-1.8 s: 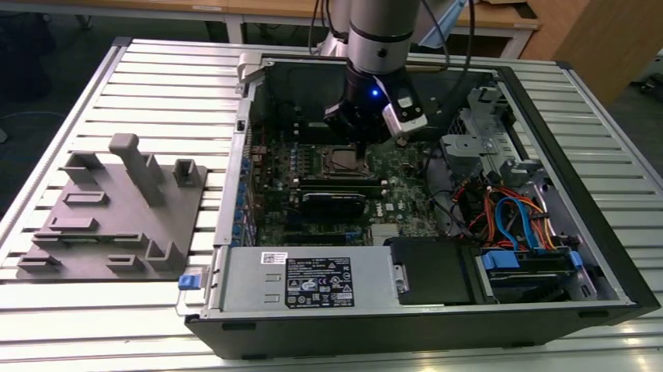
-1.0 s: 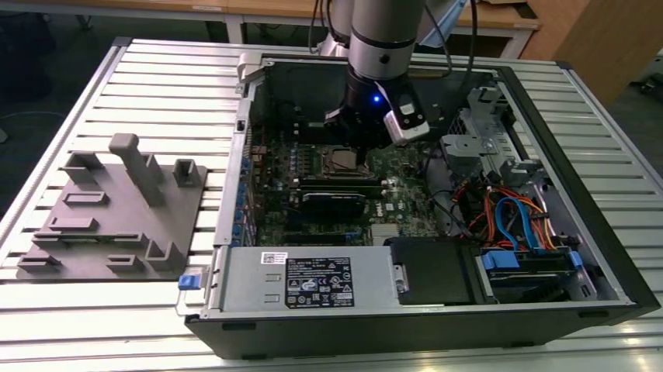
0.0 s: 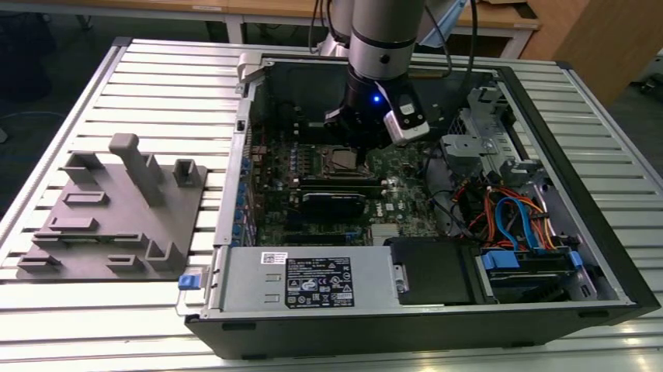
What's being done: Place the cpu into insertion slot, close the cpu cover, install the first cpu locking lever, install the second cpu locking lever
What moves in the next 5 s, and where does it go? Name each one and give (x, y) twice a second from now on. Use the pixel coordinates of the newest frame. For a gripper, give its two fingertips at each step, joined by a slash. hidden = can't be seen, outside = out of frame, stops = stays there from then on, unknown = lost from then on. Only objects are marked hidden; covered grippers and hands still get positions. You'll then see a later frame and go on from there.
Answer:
metal cpu locking lever: (360, 168) (360, 168) (359, 168) (358, 168) (356, 168) (355, 168) (352, 169) (350, 170) stops
gripper: (358, 168)/(358, 168) (358, 168)/(358, 168) (356, 167)/(356, 167) (355, 170)/(355, 170) (353, 171)/(353, 171) (349, 172)/(349, 172) (343, 172)/(343, 172) (342, 173)/(342, 173) (340, 174)/(340, 174) (336, 175)/(336, 175) (334, 177)/(334, 177)

